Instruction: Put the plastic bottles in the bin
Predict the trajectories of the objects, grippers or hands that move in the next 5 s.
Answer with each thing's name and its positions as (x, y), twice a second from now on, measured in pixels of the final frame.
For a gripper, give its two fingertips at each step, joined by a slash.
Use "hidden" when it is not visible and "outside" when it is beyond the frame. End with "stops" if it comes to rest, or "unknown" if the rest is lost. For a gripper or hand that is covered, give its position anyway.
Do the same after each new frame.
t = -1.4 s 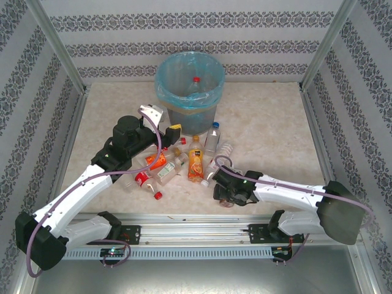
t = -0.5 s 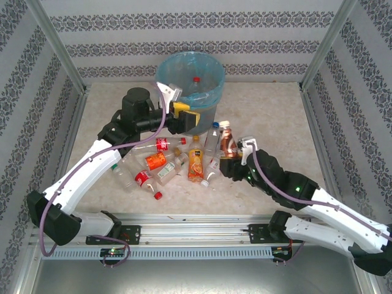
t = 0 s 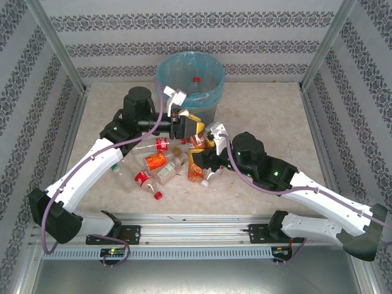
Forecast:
brown coffee bottle: (197, 141) (197, 125) (197, 109) (197, 92) (194, 84) (191, 76) (187, 70) (185, 74) (182, 80) (183, 84) (183, 86)
robot's left gripper: (200, 122)/(204, 126) (189, 114)/(192, 118) (191, 116)/(191, 117) (184, 73)/(187, 75) (193, 51)/(198, 53) (191, 54)/(196, 56) (181, 53)/(186, 54) (179, 54)/(184, 54) (176, 63)/(181, 64) (183, 75)/(188, 76) (183, 73)/(188, 75)
robot's right gripper: (191, 151)/(200, 143) (193, 151)/(201, 144) (192, 152)/(203, 142) (203, 143)/(223, 130) (217, 143)/(240, 132) (218, 142)/(242, 131) (215, 143)/(238, 132) (219, 139)/(240, 131) (220, 139)/(241, 132) (218, 140)/(239, 133) (218, 140)/(238, 133)

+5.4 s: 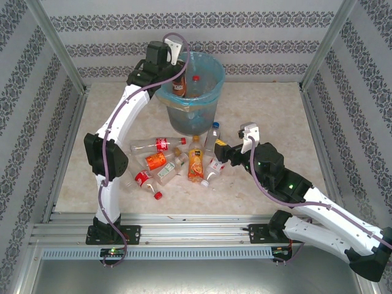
brown coffee bottle: (179, 83) (175, 87) (176, 85) (184, 93) (183, 97) stops
orange juice bottle: (195, 160) (195, 160) (195, 160) (195, 160) (195, 160) (195, 160) (196, 159) (196, 157) (189, 163) (183, 164) (189, 151)
clear bottle with white cap and red-white label: (217, 164) (217, 164) (217, 164) (217, 164) (217, 164) (218, 164) (221, 166) (225, 167) stops
robot's left gripper: (177, 64)/(182, 66) (173, 72)/(178, 74) (172, 67)/(179, 69) (172, 59)/(183, 62) (165, 77)/(176, 82) (140, 111)/(156, 116) (132, 112)/(149, 117) (133, 108)/(150, 113) (141, 94)/(158, 99) (152, 96)/(166, 102) (165, 94)/(173, 94)
robot's right gripper: (217, 140)/(238, 133) (217, 141)/(238, 134) (216, 141)/(237, 134) (213, 142)/(234, 135) (200, 155)/(215, 144) (191, 167)/(207, 160) (189, 167)/(204, 163) (191, 168)/(202, 165) (189, 173)/(198, 168) (180, 181)/(184, 175) (190, 164)/(193, 159)

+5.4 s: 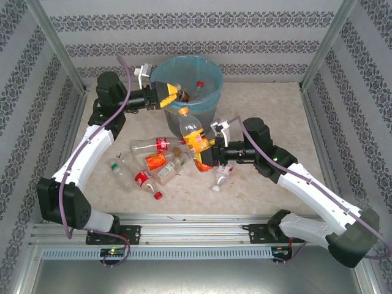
orange juice bottle: (195, 140) (192, 134) (191, 131) (189, 128) (190, 123) (188, 101) (186, 74) (188, 84) (186, 87) (180, 92) (180, 93)
robot's left gripper: (176, 95)/(176, 91) (177, 98)/(177, 94) (178, 100)/(178, 97) (180, 101)/(180, 100) (179, 96)/(180, 95) (168, 51)/(170, 50) (167, 41)/(172, 40) (186, 69)/(191, 72) (186, 68)/(191, 71) (181, 73)/(186, 76) (183, 74)/(188, 76)
robot's right gripper: (195, 155)/(199, 150) (192, 149)/(196, 144) (188, 145)/(192, 140) (187, 143)/(191, 139) (193, 140)/(204, 129) (216, 138)/(234, 124) (220, 134)/(239, 122) (217, 132)/(236, 121) (216, 132)/(234, 123) (217, 131)/(236, 123) (220, 134)/(239, 127)

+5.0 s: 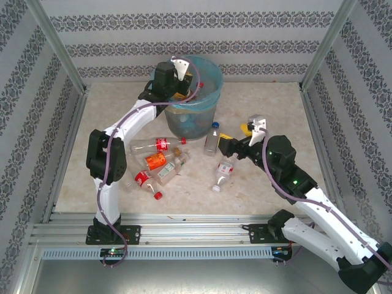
clear bottle with white cap and red-white label: (225, 168) (225, 168) (225, 168) (225, 168) (225, 168) (226, 169) (235, 165) (241, 147) (249, 122) (258, 113) (259, 111)
robot's left gripper: (183, 74)/(188, 76) (184, 75)/(194, 80) (187, 60)/(193, 63) (186, 79)/(192, 81) (187, 113)/(194, 122) (179, 120)/(186, 134) (181, 118)/(190, 131) (189, 107)/(198, 118) (199, 106)/(207, 116) (215, 117)/(221, 124) (217, 117)/(223, 125)
robot's right gripper: (220, 135)/(240, 127) (223, 132)/(243, 126) (220, 131)/(240, 126) (225, 134)/(246, 133) (224, 155)/(245, 159) (222, 158)/(237, 162) (232, 154)/(243, 158) (240, 133)/(249, 135) (253, 110)/(257, 114) (267, 102)/(267, 108) (268, 102)/(268, 108)

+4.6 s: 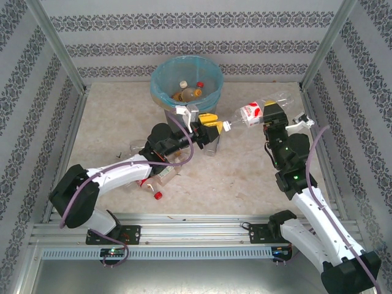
brown coffee bottle: (186, 96) (186, 96) (186, 96) (186, 96) (186, 96) (186, 96) hidden (186, 96) (186, 96) (190, 95) (197, 91)
clear bottle with white cap and red-white label: (260, 111) (259, 111) (257, 111) (257, 111) (254, 110) (249, 106) (224, 60) (173, 54) (174, 83) (179, 92) (183, 86)
robot's left gripper: (217, 117)/(222, 123) (217, 118)/(223, 126) (223, 122)/(227, 128) (225, 123)/(228, 128) (225, 122)/(227, 126) (215, 112)/(218, 116) (193, 78)/(199, 82) (156, 56)/(163, 59) (167, 78)/(173, 82) (175, 85)/(180, 90) (174, 88)/(179, 91)
robot's right gripper: (268, 102)/(268, 108) (268, 102)/(268, 108) (264, 102)/(264, 108) (265, 103)/(265, 109) (267, 101)/(267, 112) (269, 103)/(270, 117) (260, 101)/(266, 113) (264, 106)/(271, 118) (260, 107)/(268, 119) (255, 108)/(264, 121) (255, 111)/(263, 123)

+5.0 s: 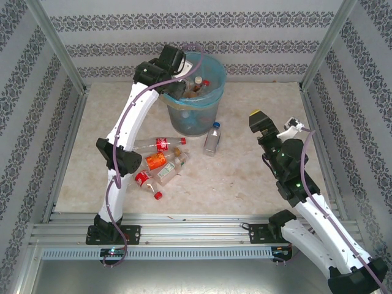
square water bottle with blue cap: (212, 139) (212, 139) (212, 139) (212, 139) (212, 139) (213, 139) (220, 142) (235, 141) (237, 138) (220, 136) (215, 135)
robot's left gripper: (174, 88)/(179, 91) (176, 86)/(187, 93) (175, 75)/(187, 81) (167, 100)/(181, 111) (158, 116)/(174, 132) (154, 114)/(172, 131) (155, 111)/(173, 127) (170, 101)/(184, 112) (196, 104)/(203, 111) (205, 116)/(210, 121) (207, 118)/(211, 122)
robot's right gripper: (255, 111)/(263, 123) (250, 112)/(258, 125) (239, 112)/(249, 124) (212, 118)/(229, 125) (200, 137)/(220, 141) (206, 142)/(221, 144) (213, 148)/(224, 150) (231, 154)/(240, 155) (233, 153)/(240, 150) (218, 152)/(225, 147) (214, 152)/(219, 146)

